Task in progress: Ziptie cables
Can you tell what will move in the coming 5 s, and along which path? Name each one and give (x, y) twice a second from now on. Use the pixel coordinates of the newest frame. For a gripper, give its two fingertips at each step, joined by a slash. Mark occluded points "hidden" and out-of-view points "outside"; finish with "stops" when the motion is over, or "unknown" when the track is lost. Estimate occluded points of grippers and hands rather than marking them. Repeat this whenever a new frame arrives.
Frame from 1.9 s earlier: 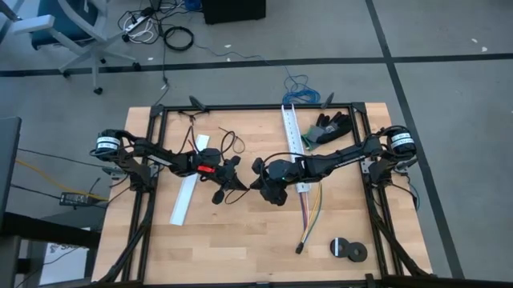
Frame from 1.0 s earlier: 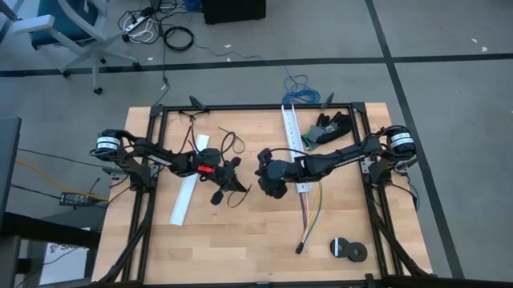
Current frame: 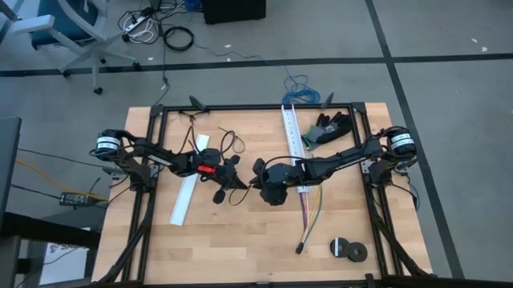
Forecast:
black zip tie: (240, 194) (239, 194) (239, 193) (242, 189) (243, 182) (242, 172) (233, 176) (232, 188) stops
robot's left gripper: (247, 188)/(247, 188) (247, 188)/(247, 188) (247, 188)/(247, 188) (247, 192)/(247, 192) (248, 188)/(248, 188) (247, 174)/(247, 174) (235, 175)/(235, 176) (237, 191)/(237, 191) stops
robot's right gripper: (252, 186)/(250, 183) (250, 183)/(248, 181) (249, 180)/(249, 180) (253, 166)/(253, 166) (255, 171)/(254, 168) (267, 153)/(267, 147) (311, 173)/(313, 168) (309, 212)/(309, 206) (304, 229)/(301, 224) (309, 243)/(304, 236) (307, 242)/(300, 235)

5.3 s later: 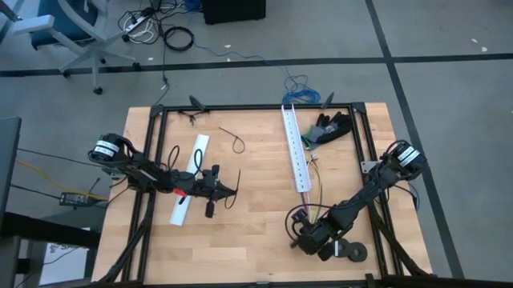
black zip tie: (232, 192) (231, 197) (231, 198) (231, 195) (235, 194) (238, 192) (237, 189) (240, 186) (242, 188) (244, 187) (245, 184)
multicoloured wire bundle: (311, 204) (317, 189) (317, 184) (302, 191) (288, 192) (278, 190) (272, 191) stops
white slotted cable duct: (296, 149) (298, 148) (298, 147) (292, 148) (289, 149) stops
robot's left gripper: (236, 193)/(236, 193) (235, 199)/(235, 199) (235, 199)/(235, 199) (235, 196)/(235, 196) (239, 193)/(239, 193) (243, 192)/(243, 192) (245, 185)/(245, 185) (245, 184)/(245, 184) (243, 182)/(243, 182) (243, 184)/(243, 184) (245, 179)/(245, 180)
robot's right gripper: (300, 238)/(299, 237) (308, 206)/(308, 206) (317, 192)/(317, 192) (286, 201)/(286, 201) (258, 204)/(258, 204) (247, 195)/(247, 195) (240, 199)/(239, 197) (249, 199)/(247, 190) (256, 200)/(255, 191) (278, 187)/(278, 182) (283, 165)/(283, 162)

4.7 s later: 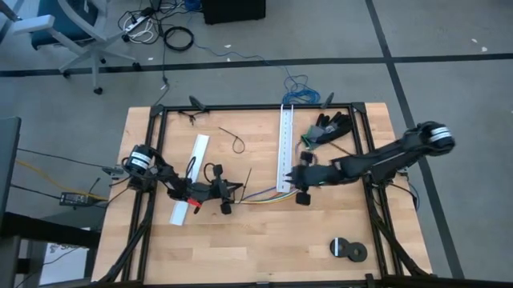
black zip tie: (244, 186) (246, 182) (248, 179) stops
robot's left gripper: (243, 184)/(243, 184) (245, 176)/(245, 176) (247, 173)/(247, 173) (249, 173)/(249, 173) (250, 173)/(250, 173) (249, 172)/(249, 172) (249, 172)/(249, 172) (249, 171)/(249, 172) (247, 172)/(249, 178) (242, 175)/(243, 182) (241, 177)/(242, 183)
robot's right gripper: (285, 180)/(285, 176) (268, 172)/(268, 169) (249, 189)/(248, 186) (248, 184)/(247, 182) (249, 183)/(248, 181) (250, 187)/(249, 184) (248, 182)/(247, 179) stops

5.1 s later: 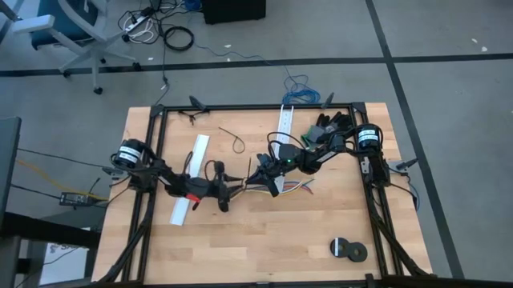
black zip tie: (246, 177) (247, 176) (247, 175) (247, 176) (247, 176) (247, 176) (256, 174) (265, 173) (272, 171) (268, 169) (267, 167)
multicoloured wire bundle: (265, 189) (267, 188) (267, 189) (267, 189) (267, 189) (267, 189) (271, 188) (275, 187) stops
robot's left gripper: (243, 179)/(243, 185) (239, 163)/(238, 166) (228, 153)/(228, 156) (209, 148)/(214, 152) (226, 183)/(226, 189) (224, 184)/(224, 190) (236, 189)/(237, 193) (237, 173)/(238, 178) (211, 164)/(212, 168) (217, 172)/(217, 176) (226, 178)/(227, 184)
robot's right gripper: (246, 182)/(246, 182) (246, 182)/(246, 182) (246, 182)/(246, 182) (246, 183)/(246, 183) (246, 183)/(246, 183) (246, 183)/(246, 183) (252, 184)/(252, 184) (273, 176)/(273, 176) (272, 181)/(272, 181) (265, 176)/(265, 176) (265, 174)/(265, 174)

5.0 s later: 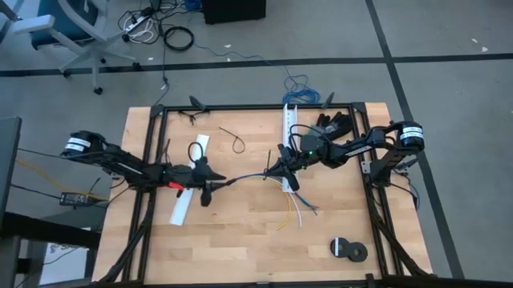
black zip tie: (267, 167) (267, 167) (267, 168) (268, 169) (266, 175) (260, 180) (254, 184) stops
multicoloured wire bundle: (277, 186) (276, 186) (275, 186) (274, 185) (266, 183) stops
robot's left gripper: (226, 178)/(227, 184) (226, 176)/(228, 184) (233, 178)/(235, 185) (233, 178)/(233, 180) (222, 173)/(222, 174) (222, 175)/(222, 176) stops
robot's right gripper: (265, 174)/(265, 174) (265, 174)/(265, 174) (265, 174)/(265, 174) (267, 174)/(267, 174) (271, 179)/(271, 179) (285, 185)/(285, 185) (281, 174)/(281, 174) (283, 167)/(283, 167) (278, 179)/(278, 179) (281, 185)/(281, 185) (307, 163)/(307, 163)

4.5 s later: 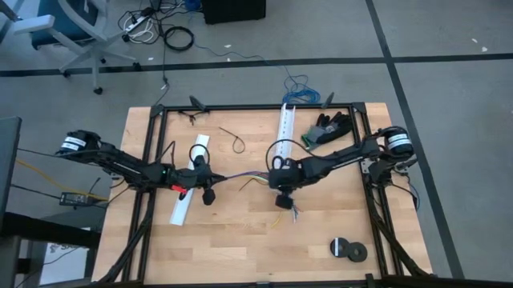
black zip tie: (252, 182) (253, 182) (254, 182) (253, 183) (253, 183) (252, 183) (252, 183) (263, 181) (279, 179) (276, 177) (273, 176)
white slotted cable duct: (283, 148) (288, 149) (293, 150) (296, 148) stops
robot's left gripper: (224, 178)/(225, 178) (224, 178)/(224, 178) (227, 178)/(227, 178) (227, 177)/(227, 177) (224, 175)/(224, 175) (224, 175)/(224, 175) (224, 175)/(224, 175) (218, 175)/(218, 175) (227, 179)/(227, 179) (235, 176)/(236, 178) (261, 172)/(263, 179)
robot's right gripper: (278, 186)/(278, 186) (309, 164)/(309, 164) (288, 182)/(288, 182) (277, 179)/(277, 179) (258, 188)/(258, 185) (240, 193)/(239, 187) (243, 192)/(243, 192) (260, 194)/(260, 194) (278, 194)/(278, 194) (271, 184)/(271, 184) (270, 183)/(270, 183)

